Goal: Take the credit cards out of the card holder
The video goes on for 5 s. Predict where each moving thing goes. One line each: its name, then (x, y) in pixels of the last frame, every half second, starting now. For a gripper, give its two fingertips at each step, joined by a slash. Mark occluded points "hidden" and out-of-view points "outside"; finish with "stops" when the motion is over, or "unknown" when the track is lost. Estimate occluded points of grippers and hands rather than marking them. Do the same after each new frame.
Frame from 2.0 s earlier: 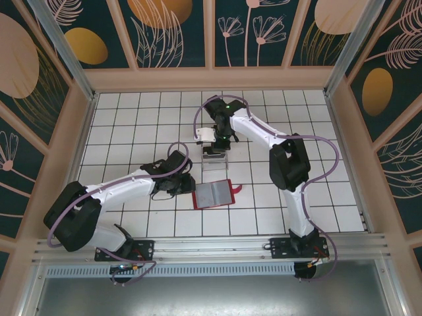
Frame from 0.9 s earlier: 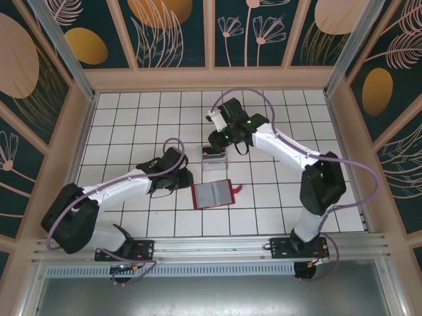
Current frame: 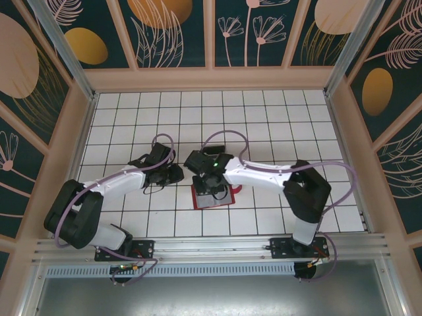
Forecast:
robot's left gripper: (176, 177)/(181, 176) (177, 178)/(181, 177) (176, 180)/(181, 179) (180, 182)/(185, 181) (192, 184)/(197, 184) (199, 186)/(203, 185) (215, 189)/(220, 188) (226, 194)/(230, 194) (221, 197)/(226, 197) (211, 185)/(216, 185) (195, 199)/(199, 198)
robot's right gripper: (201, 191)/(206, 190) (199, 196)/(208, 195) (202, 198)/(208, 196) (205, 196)/(206, 196) (210, 195)/(214, 194) (225, 191)/(230, 191) (237, 187)/(242, 188) (244, 185)/(250, 185) (243, 184)/(249, 185) (225, 179)/(230, 180) (212, 188)/(215, 189)

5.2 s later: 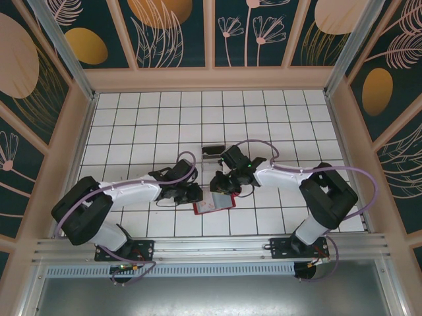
robot's right gripper: (212, 190)/(215, 191) (216, 196)/(219, 197) (217, 197)/(219, 197) (215, 196)/(217, 196) (216, 196)/(219, 197) (216, 198)/(218, 198) (217, 198)/(217, 198) (221, 198)/(221, 198) (216, 194)/(219, 195) (215, 196)/(218, 197) (215, 197)/(217, 197)

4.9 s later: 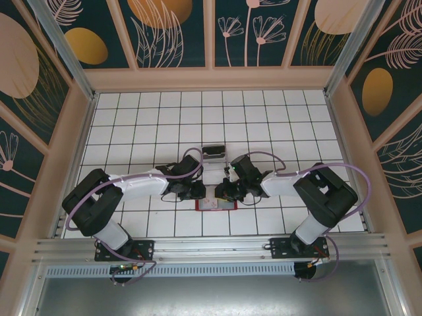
pale floral credit card: (210, 197) (211, 197) (214, 196) (219, 191) (223, 186) (225, 175) (224, 158) (217, 158) (215, 158) stops
robot's left gripper: (200, 196)/(203, 195) (199, 196)/(203, 195) (199, 196)/(203, 195) (199, 195)/(203, 195) (199, 195)/(203, 195) (197, 196)/(201, 196) (194, 195)/(199, 195) (193, 194)/(199, 194) (188, 196)/(194, 196) (186, 198)/(191, 197) (185, 198)/(191, 197)
robot's right gripper: (215, 196)/(217, 197) (217, 196)/(217, 196) (221, 195)/(222, 195) (225, 194)/(226, 194) (230, 192)/(230, 192) (229, 172)/(229, 172) (230, 158)/(230, 158) (223, 154)/(223, 154) (216, 152)/(216, 152) (216, 158)/(216, 158) (217, 162)/(216, 158)

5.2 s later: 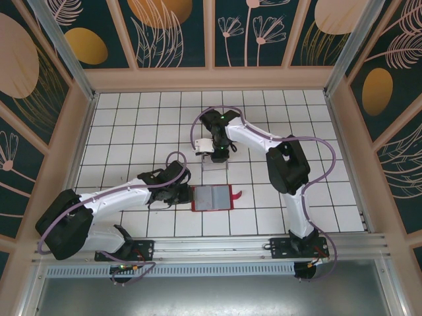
robot's left gripper: (185, 198)/(191, 197) (183, 197)/(189, 196) (182, 188)/(187, 187) (176, 177)/(182, 176) (162, 169)/(167, 167) (162, 169)/(167, 167) (163, 168)/(168, 166) (164, 168)/(169, 166) (172, 172)/(176, 170) (182, 180)/(186, 178) (187, 191)/(190, 189)
robot's right gripper: (217, 160)/(217, 155) (216, 155)/(217, 149) (217, 155)/(221, 152) (218, 170)/(224, 170) (204, 189)/(210, 188) (197, 196)/(205, 195) (198, 200)/(208, 198) (199, 200)/(205, 198) (203, 199)/(205, 198) (205, 197)/(206, 197) (200, 197)/(201, 197)

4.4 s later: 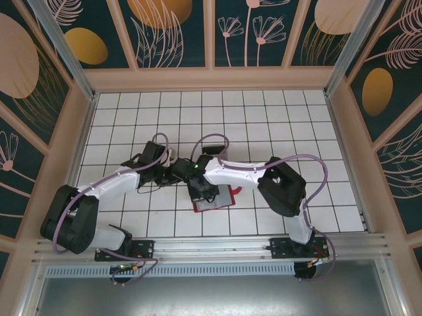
robot's left gripper: (181, 179)/(186, 177) (185, 191)/(189, 189) (191, 196)/(194, 195) (198, 192)/(202, 191) (210, 199)/(214, 199) (211, 199)/(216, 198) (208, 194)/(213, 193) (193, 188)/(199, 187) (190, 192)/(196, 192) (191, 194)/(195, 194) (191, 196)/(196, 196)
robot's right gripper: (204, 197)/(205, 197) (200, 196)/(201, 196) (200, 196)/(204, 196) (213, 187)/(218, 187) (222, 184)/(227, 185) (224, 195)/(229, 196) (222, 195)/(225, 195) (212, 195)/(215, 196) (214, 198)/(217, 199) (213, 193)/(216, 194) (205, 191)/(208, 191)

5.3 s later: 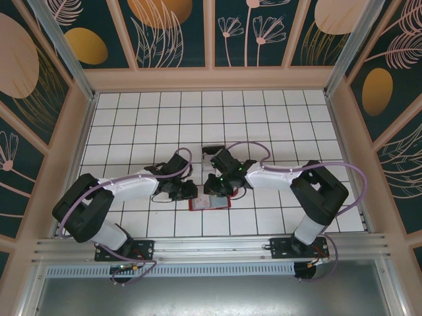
pale floral credit card: (202, 197) (202, 197) (203, 197) (205, 197) (206, 197) (206, 197) (205, 197) (207, 196) (212, 194) (217, 191) (220, 181)
robot's right gripper: (206, 193)/(209, 193) (208, 196)/(211, 196) (209, 197)/(210, 197) (213, 197)/(214, 197) (211, 196)/(215, 197) (210, 198)/(213, 199) (210, 198)/(212, 199) (213, 196)/(214, 197) (217, 194)/(217, 194) (220, 192)/(220, 192) (223, 179)/(224, 179)

